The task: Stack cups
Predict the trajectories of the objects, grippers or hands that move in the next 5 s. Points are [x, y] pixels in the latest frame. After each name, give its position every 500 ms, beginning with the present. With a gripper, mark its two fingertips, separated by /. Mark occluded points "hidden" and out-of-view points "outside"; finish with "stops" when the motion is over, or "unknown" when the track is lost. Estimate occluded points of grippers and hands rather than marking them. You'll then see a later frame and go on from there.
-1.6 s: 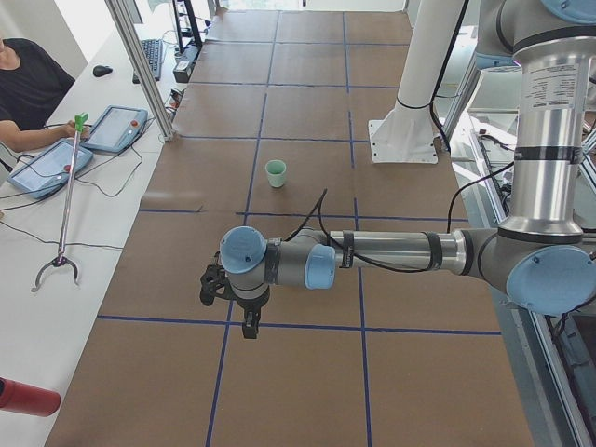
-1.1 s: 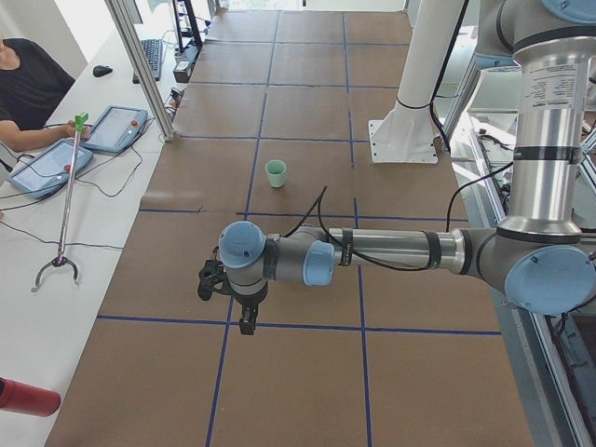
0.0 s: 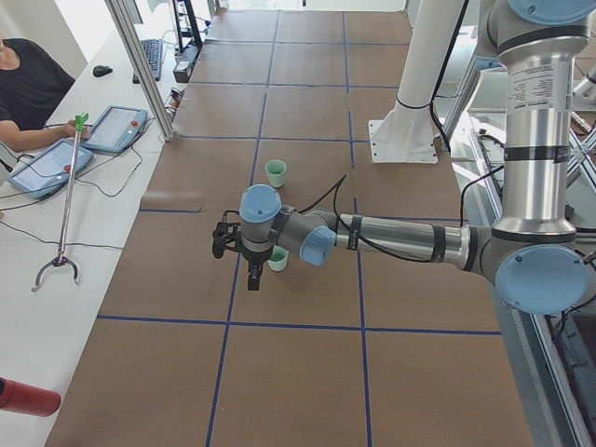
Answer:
light green cup: [277, 258] [277, 258] [277, 258] [277, 258] [277, 256] [277, 251] [273, 237] [261, 199] [255, 172] [260, 165] [265, 159]
robot's left gripper: [254, 286]/[258, 257] [264, 274]/[266, 247] [267, 277]/[270, 252] [272, 277]/[274, 251] [274, 277]/[276, 253] [275, 271]/[276, 262] [278, 248]/[278, 247] [272, 216]/[272, 215] [257, 169]/[257, 168] [271, 158]/[271, 157] [270, 165]/[270, 164]

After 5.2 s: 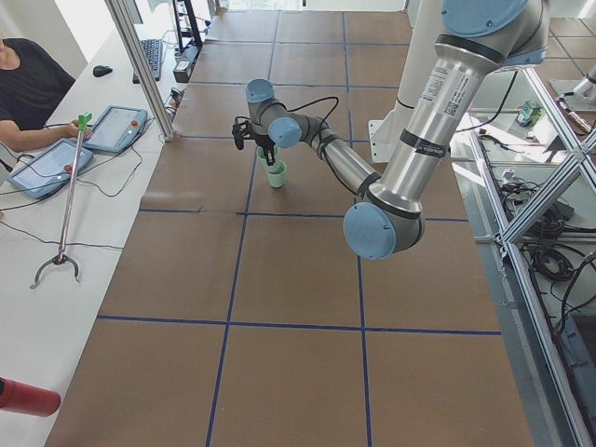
light green cup: [267, 156] [270, 161] [273, 165] [276, 170] stops
robot's left gripper: [271, 165]/[271, 165] [273, 166]/[273, 165] [275, 167]/[274, 163] [274, 169]/[272, 153] [245, 191]/[249, 169] [228, 256]/[239, 230] [240, 325]/[251, 293] [246, 334]/[256, 301] [247, 336]/[256, 303] [251, 339]/[260, 306] [251, 339]/[260, 306]

